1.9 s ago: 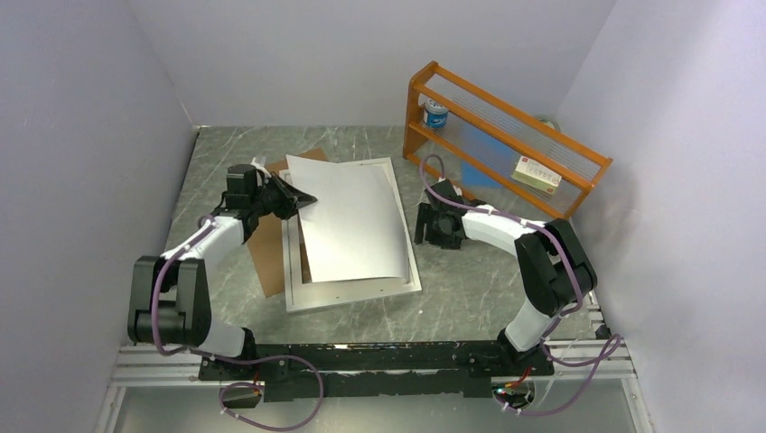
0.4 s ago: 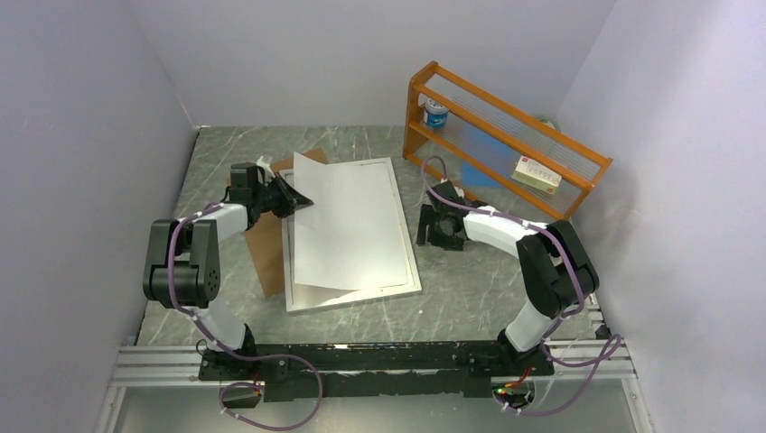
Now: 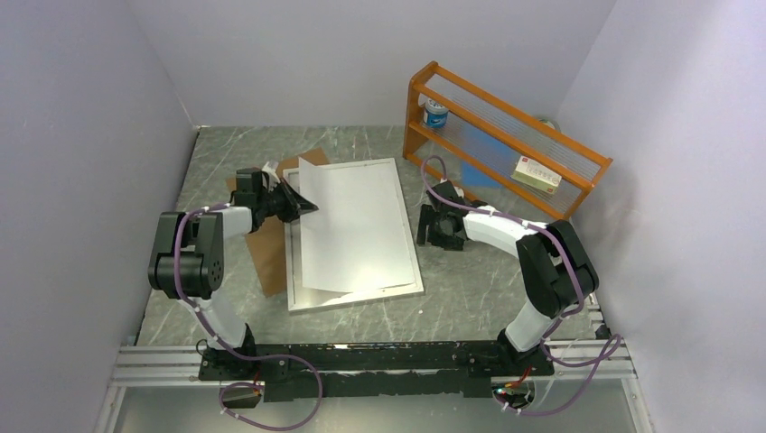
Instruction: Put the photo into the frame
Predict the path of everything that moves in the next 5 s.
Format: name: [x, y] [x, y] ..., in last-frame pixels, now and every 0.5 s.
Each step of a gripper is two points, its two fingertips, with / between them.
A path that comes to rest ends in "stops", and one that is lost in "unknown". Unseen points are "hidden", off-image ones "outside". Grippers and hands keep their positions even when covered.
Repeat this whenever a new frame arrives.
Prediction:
white photo sheet: [349, 227] [348, 229] [347, 231] [349, 231] [352, 231] [357, 232] [362, 234] [363, 235] [364, 236] [364, 235] [370, 233]
white picture frame: [347, 233] [347, 233] [347, 233] [349, 233] [352, 232] [357, 233] [362, 235] [363, 236] [364, 237] [364, 237] [370, 234]
robot's left gripper: [317, 207]/[317, 207] [302, 220]/[320, 203] [280, 227]/[304, 209] [282, 241]/[305, 223] [291, 243]/[311, 225] [295, 242]/[314, 223] [303, 246]/[323, 227] [257, 233]/[282, 215] [266, 226]/[275, 215] [259, 243]/[266, 236] [250, 243]/[256, 234]
robot's right gripper: [421, 243]/[445, 247] [421, 243]/[445, 247] [422, 243]/[446, 247] [409, 242]/[432, 247] [406, 247]/[418, 249] [404, 252]/[424, 252] [411, 252]/[436, 252] [406, 218]/[432, 219] [349, 218]/[362, 216] [282, 251]/[294, 247] [286, 265]/[305, 259]

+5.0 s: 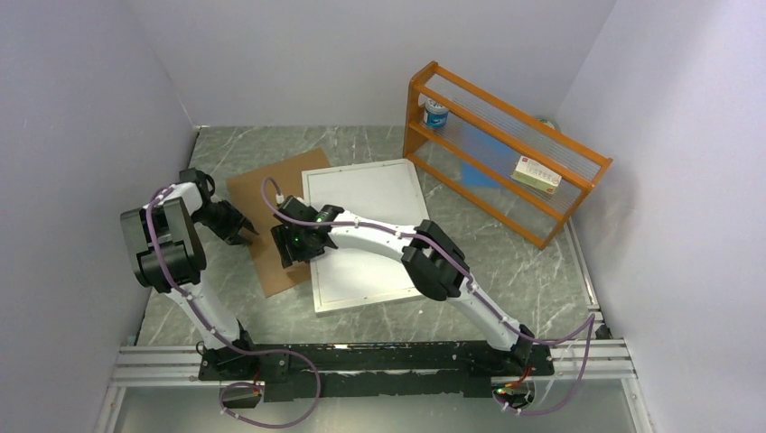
white photo sheet: [369, 233] [390, 230] [393, 230] [394, 230] [394, 230] [394, 230] [395, 230] [398, 231] [411, 236] [423, 243] [423, 243]
white picture frame: [369, 234] [390, 230] [393, 231] [394, 231] [394, 231] [394, 231] [395, 231] [398, 232] [411, 237] [423, 244] [423, 244]
robot's left gripper: [249, 243]/[256, 234] [243, 244]/[253, 232] [230, 247]/[247, 227] [233, 264]/[251, 242] [250, 232]/[259, 216] [281, 241]/[289, 229] [273, 261]/[281, 250] [270, 262]/[279, 251] [267, 243]/[277, 231] [314, 185]/[325, 174] [352, 181]/[365, 172]
robot's right gripper: [286, 265]/[306, 258] [303, 259]/[330, 249] [303, 265]/[332, 252] [289, 271]/[315, 258] [298, 264]/[321, 253] [343, 239]/[366, 230] [336, 262]/[349, 254] [342, 259]/[347, 257] [369, 279]/[374, 276] [388, 291]/[392, 288] [387, 291]/[393, 287]

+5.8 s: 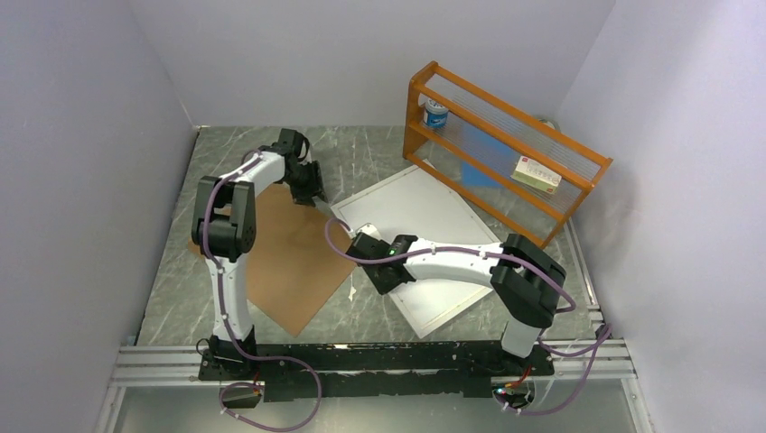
brown backing board: [280, 252] [281, 268] [281, 281] [281, 281] [276, 277] [262, 267] [247, 256] stops
robot's left gripper: [313, 207]/[326, 203] [304, 215]/[321, 210] [318, 250]/[338, 237] [357, 275]/[366, 271] [357, 287]/[361, 285] [326, 284]/[330, 282] [304, 278]/[311, 275] [283, 270]/[300, 260] [270, 268]/[289, 256] [258, 268]/[277, 253] [239, 271]/[260, 250]
robot's right gripper: [384, 286]/[388, 283] [377, 280]/[381, 278] [377, 281]/[381, 278] [382, 281]/[386, 279] [385, 280]/[389, 278] [372, 270]/[380, 266] [371, 276]/[381, 270] [372, 276]/[380, 272] [376, 276]/[385, 271] [374, 278]/[379, 276] [370, 283]/[378, 278]

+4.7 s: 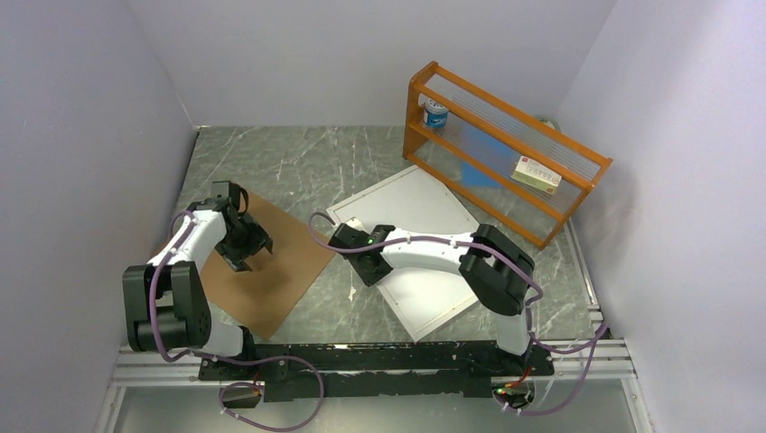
brown backing board: [247, 256] [247, 256] [247, 256] [247, 256] [247, 256] [247, 256] [250, 253] [259, 247] [270, 239] [274, 235] [274, 233]
robot's left gripper: [251, 268]/[270, 252] [228, 273]/[250, 248] [211, 301]/[227, 271] [216, 308]/[230, 277] [218, 307]/[232, 277] [207, 307]/[220, 277] [211, 299]/[221, 271] [213, 296]/[222, 271] [237, 280]/[243, 256] [239, 279]/[247, 253] [243, 277]/[249, 251]
robot's right gripper: [373, 280]/[377, 277] [357, 273]/[372, 263] [291, 232]/[309, 223] [301, 234]/[320, 226] [300, 239]/[318, 232] [300, 239]/[318, 232] [303, 238]/[318, 233] [309, 236]/[322, 234] [293, 218]/[305, 216] [340, 218]/[360, 217] [348, 220]/[364, 221]

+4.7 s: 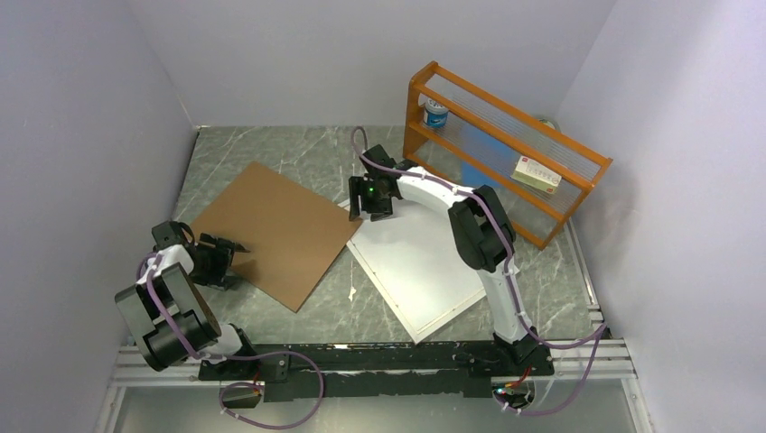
white photo sheet: [419, 245] [419, 245] [419, 245] [419, 245] [419, 245] [419, 245] [419, 245] [419, 245] [414, 244] [397, 239] [374, 231]
white picture frame: [419, 246] [419, 246] [419, 246] [419, 246] [419, 246] [419, 246] [419, 246] [419, 246] [414, 246] [397, 241] [374, 233]
brown backing board: [274, 234] [274, 232] [267, 223] [264, 219] [269, 203] [297, 147] [343, 100] [357, 113] [364, 120] [363, 122] [358, 123]
robot's left gripper: [241, 278]/[248, 252] [243, 277]/[250, 251] [244, 276]/[250, 250] [248, 273]/[253, 247] [249, 271]/[255, 244] [248, 257]/[258, 231] [309, 249]/[322, 233] [331, 229]/[339, 223] [331, 227]/[336, 224] [292, 212]/[295, 209] [267, 194]/[274, 188]
robot's right gripper: [350, 219]/[370, 220] [347, 218]/[362, 221] [345, 203]/[353, 209] [325, 201]/[331, 207] [322, 207]/[322, 207] [345, 143]/[345, 143] [395, 115]/[395, 115] [410, 123]/[411, 123] [414, 127]/[415, 127] [407, 133]/[407, 133] [402, 135]/[402, 135]

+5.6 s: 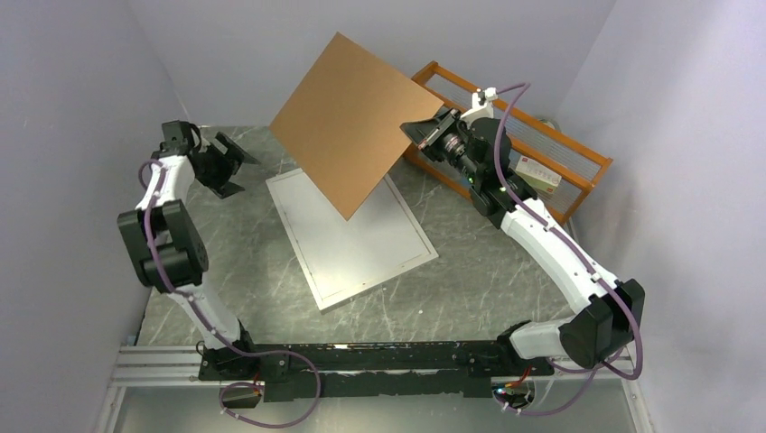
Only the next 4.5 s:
brown backing board: [353, 123] [351, 124] [351, 125] [345, 128] [330, 129] [325, 121] [330, 124] [336, 130] [346, 145] [357, 172]
robot's left gripper: [245, 187]/[260, 163] [277, 167]/[281, 142] [268, 160]/[273, 141] [264, 165]/[271, 140] [274, 147]/[274, 139] [262, 111]/[262, 111] [265, 102]/[265, 102] [270, 101]/[270, 101] [279, 115]/[277, 110] [264, 202]/[273, 182]
robot's right gripper: [404, 125]/[404, 125] [402, 121]/[402, 121] [400, 124]/[400, 124] [403, 134]/[403, 135] [395, 139]/[395, 139] [402, 138]/[407, 157] [426, 125]/[442, 142] [399, 121]/[405, 135] [396, 120]/[396, 120] [396, 156]/[396, 156]

